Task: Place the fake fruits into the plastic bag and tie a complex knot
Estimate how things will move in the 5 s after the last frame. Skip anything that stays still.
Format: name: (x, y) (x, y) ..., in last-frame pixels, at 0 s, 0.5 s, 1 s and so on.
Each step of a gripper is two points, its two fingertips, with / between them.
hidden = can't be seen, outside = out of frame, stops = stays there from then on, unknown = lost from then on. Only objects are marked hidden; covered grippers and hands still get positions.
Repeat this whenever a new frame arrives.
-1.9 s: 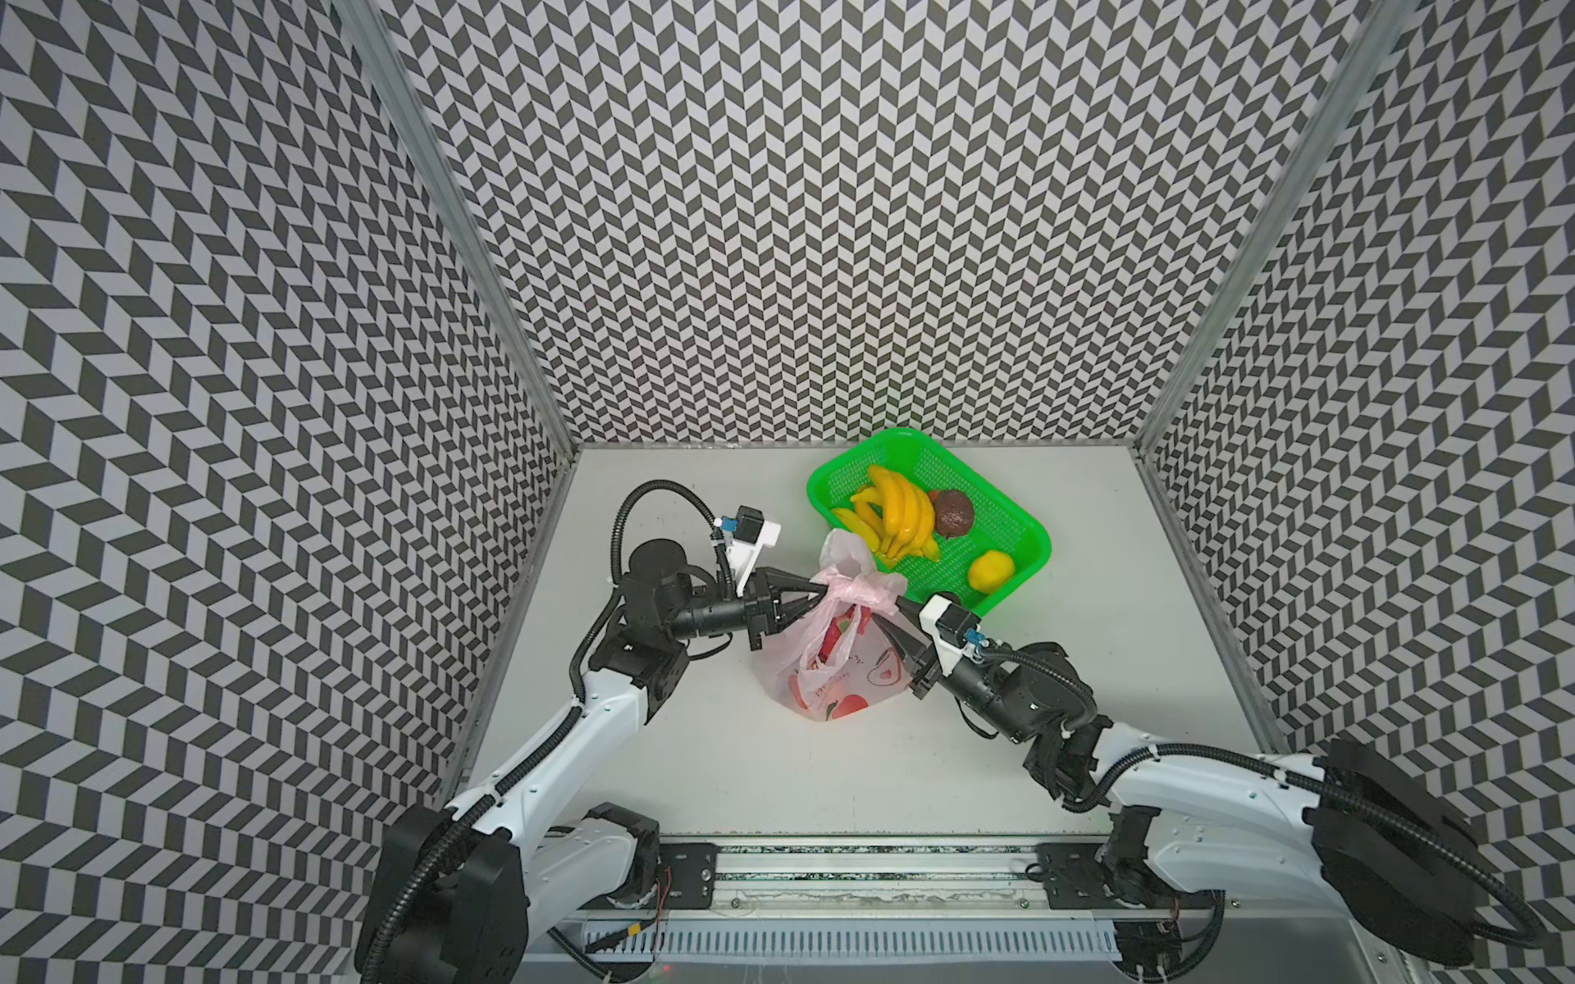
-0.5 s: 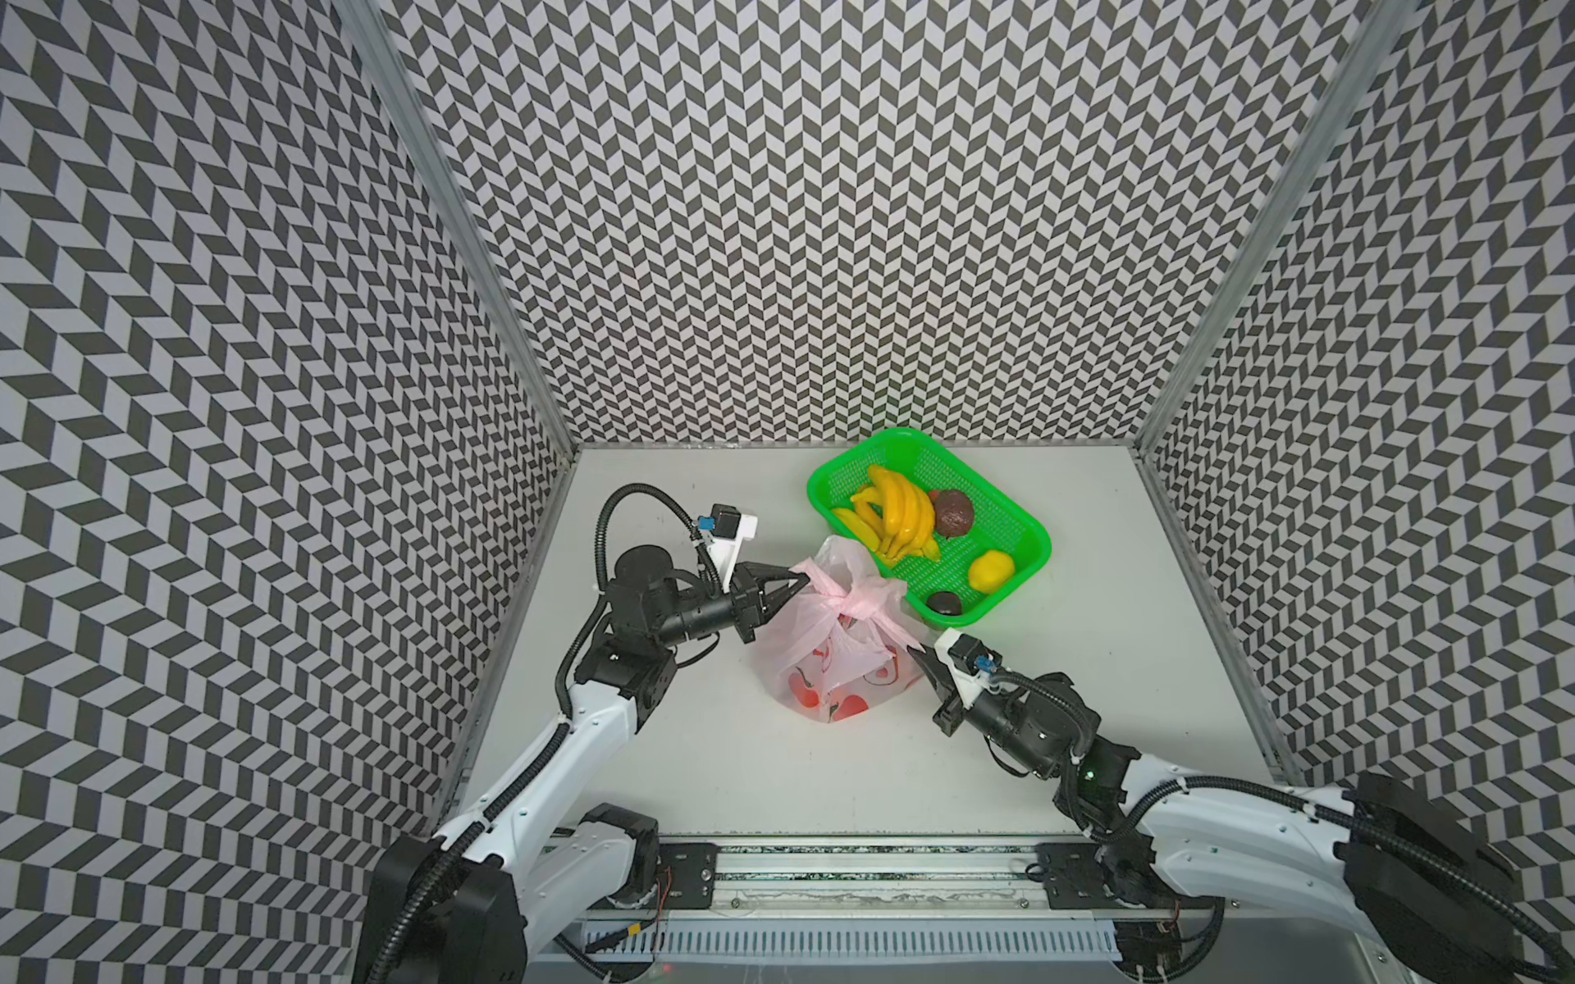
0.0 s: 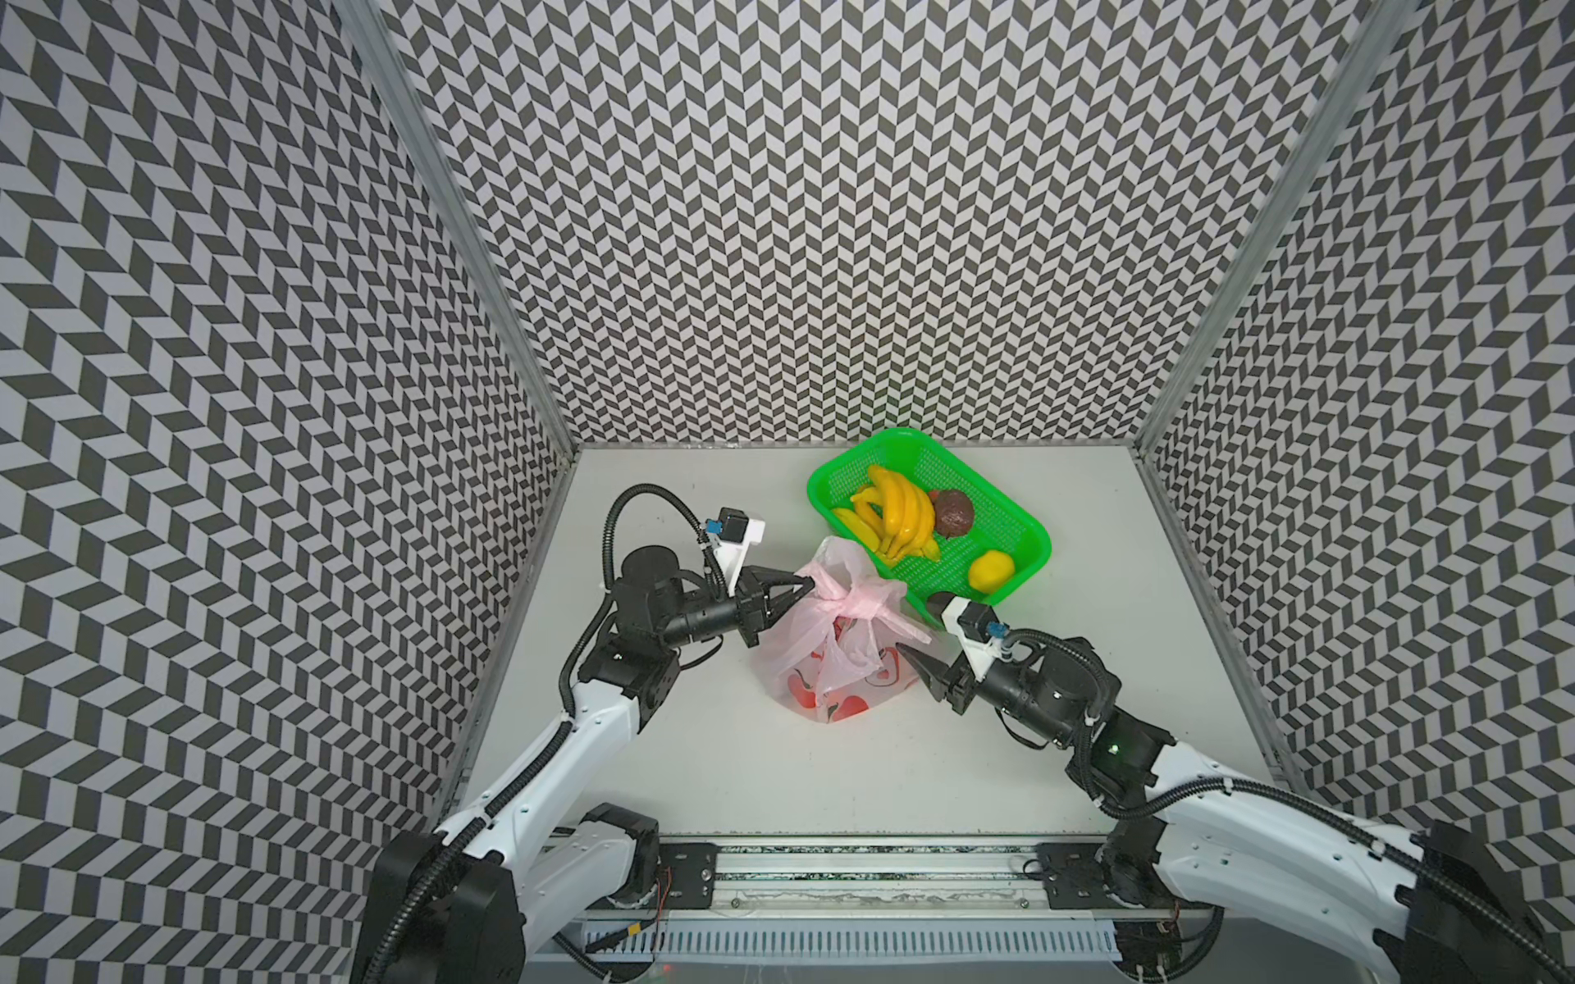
robot's left gripper: (813, 580)/(814, 581) (816, 584)/(817, 585) (816, 583)/(817, 584) (811, 576)/(811, 577) (785, 562)/(786, 563) (764, 569)/(765, 570) (748, 584)/(749, 584) (737, 602)/(738, 602) (730, 604)/(731, 603) (731, 600)/(732, 600) (743, 589)/(745, 589)
robot's right gripper: (897, 644)/(923, 609) (880, 647)/(903, 608) (886, 612)/(887, 610) (892, 610)/(892, 609) (907, 602)/(908, 601) (915, 607)/(916, 606) (940, 599)/(941, 599) (962, 607)/(963, 607) stops

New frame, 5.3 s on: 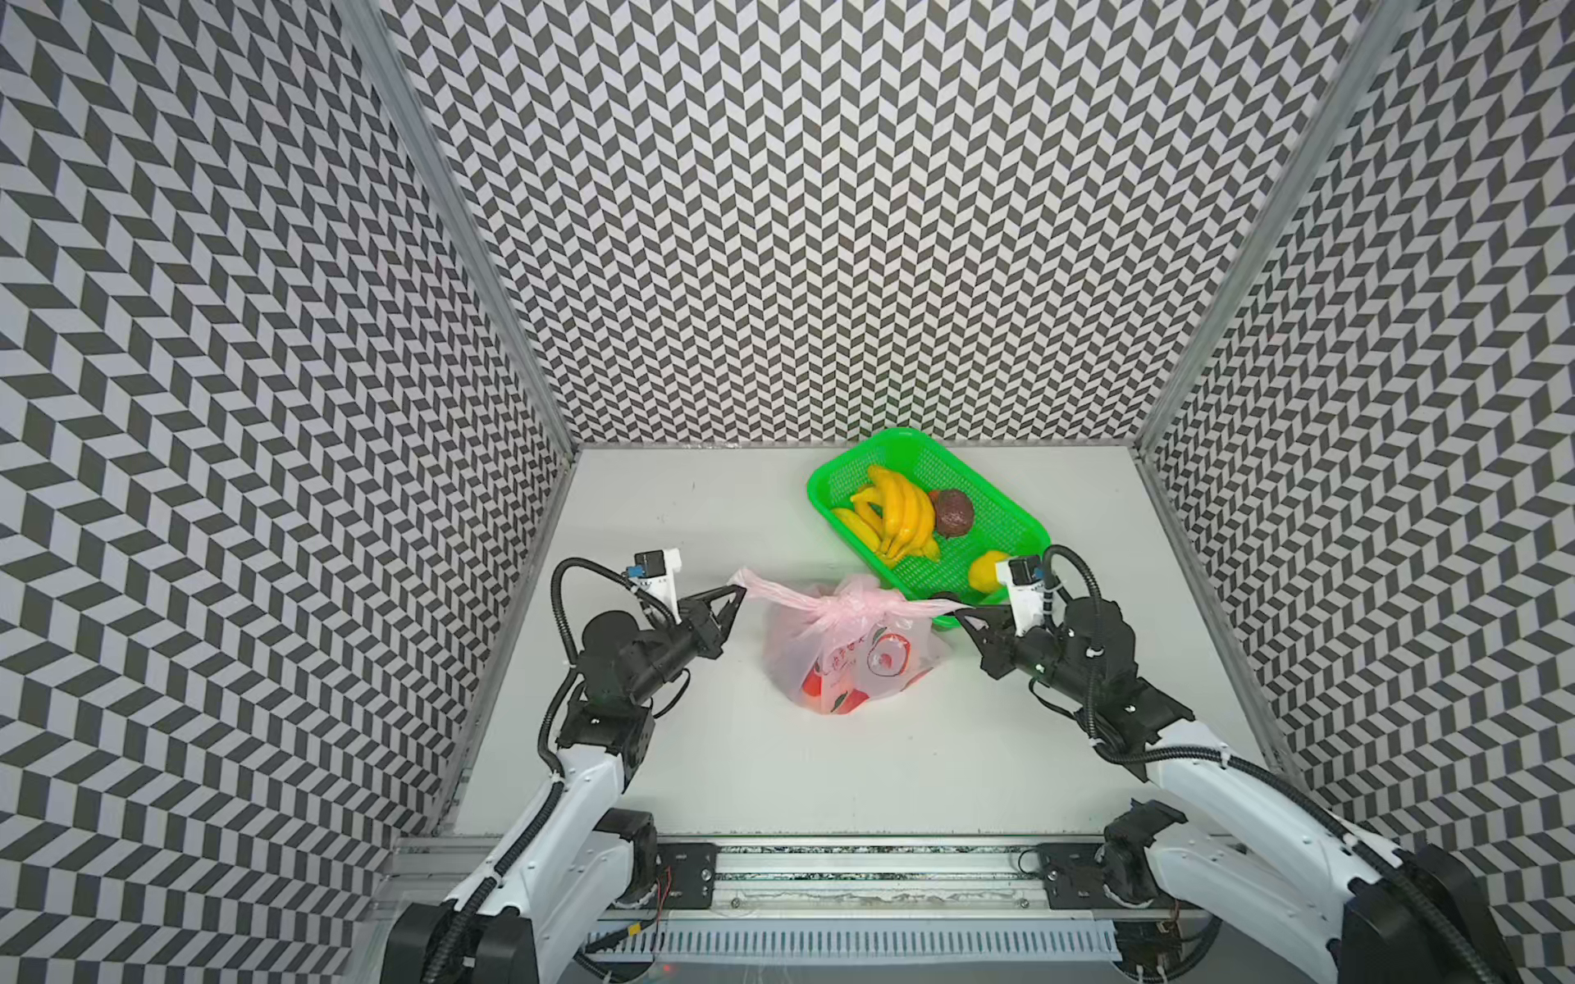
robot's left gripper: (739, 586)/(743, 586) (726, 572)/(746, 575) (694, 551)/(737, 562) (655, 550)/(715, 562) (651, 554)/(713, 566) (658, 564)/(718, 575) (663, 567)/(722, 575) (663, 568)/(720, 573) (651, 562)/(709, 560) (606, 556)/(665, 536) (594, 579)/(653, 552)
robot's right gripper: (956, 611)/(959, 609) (951, 607)/(984, 590) (965, 582)/(1017, 562) (1023, 540)/(1088, 537) (1091, 569)/(1158, 591) (1079, 583)/(1145, 601) (1058, 575)/(1124, 584) (1044, 573)/(1106, 578) (1043, 560)/(1105, 565) stops

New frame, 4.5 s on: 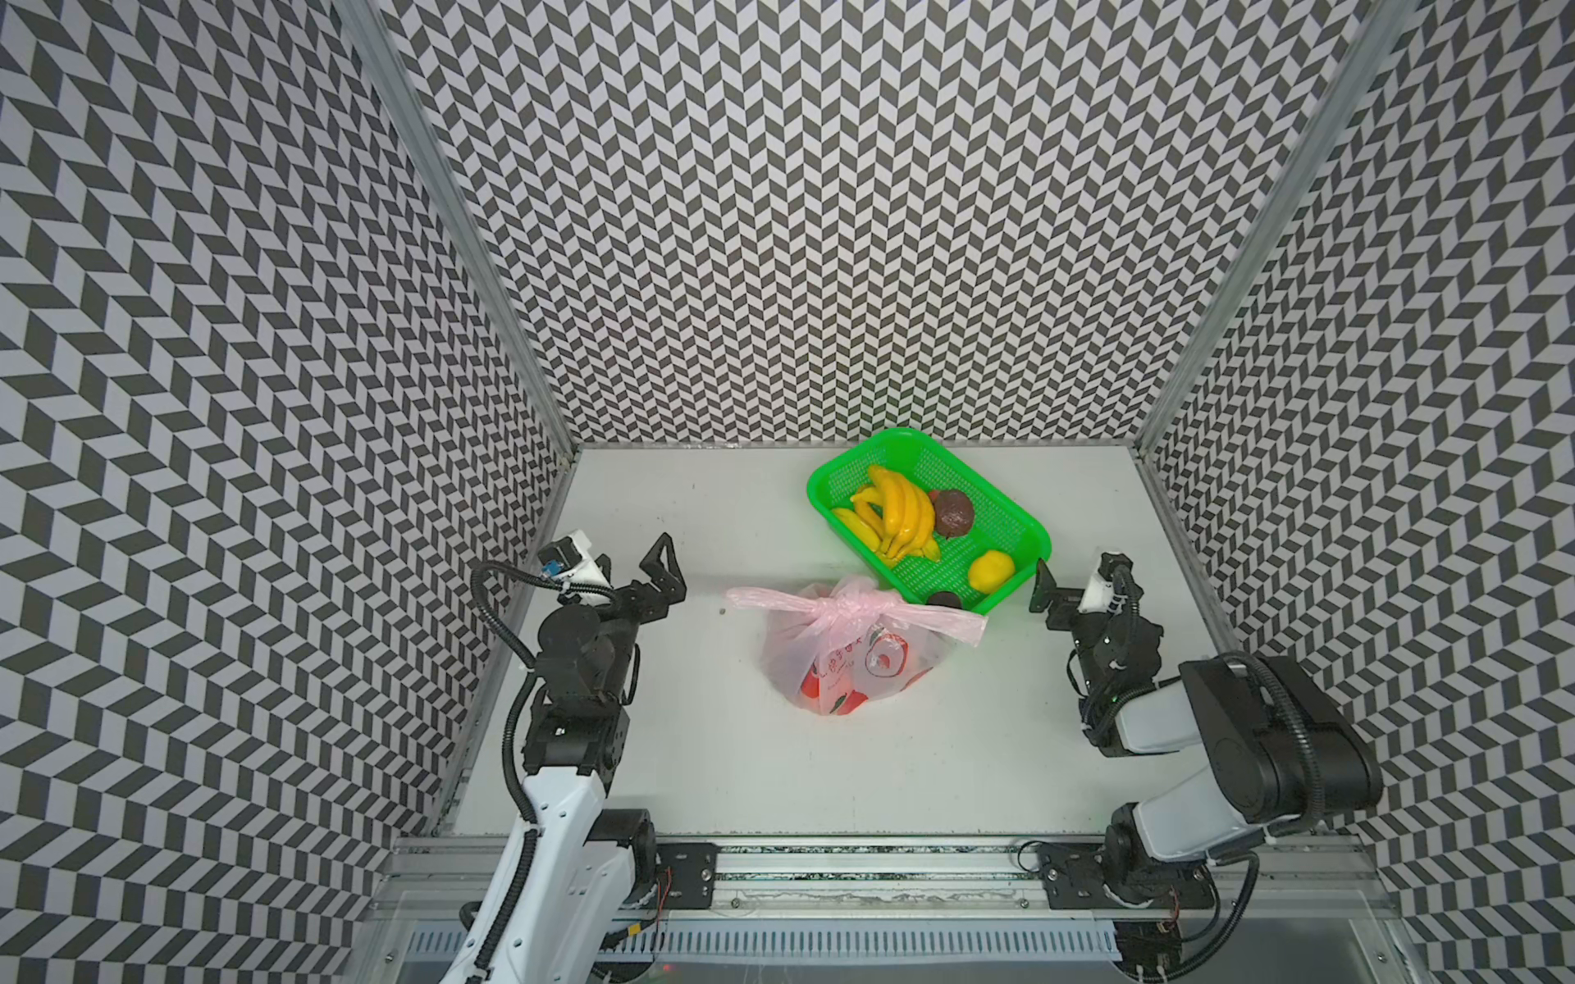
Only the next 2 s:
robot's left gripper: (606, 556)/(665, 536) (594, 579)/(653, 552) (601, 584)/(664, 567) (624, 576)/(687, 573) (636, 555)/(697, 558)

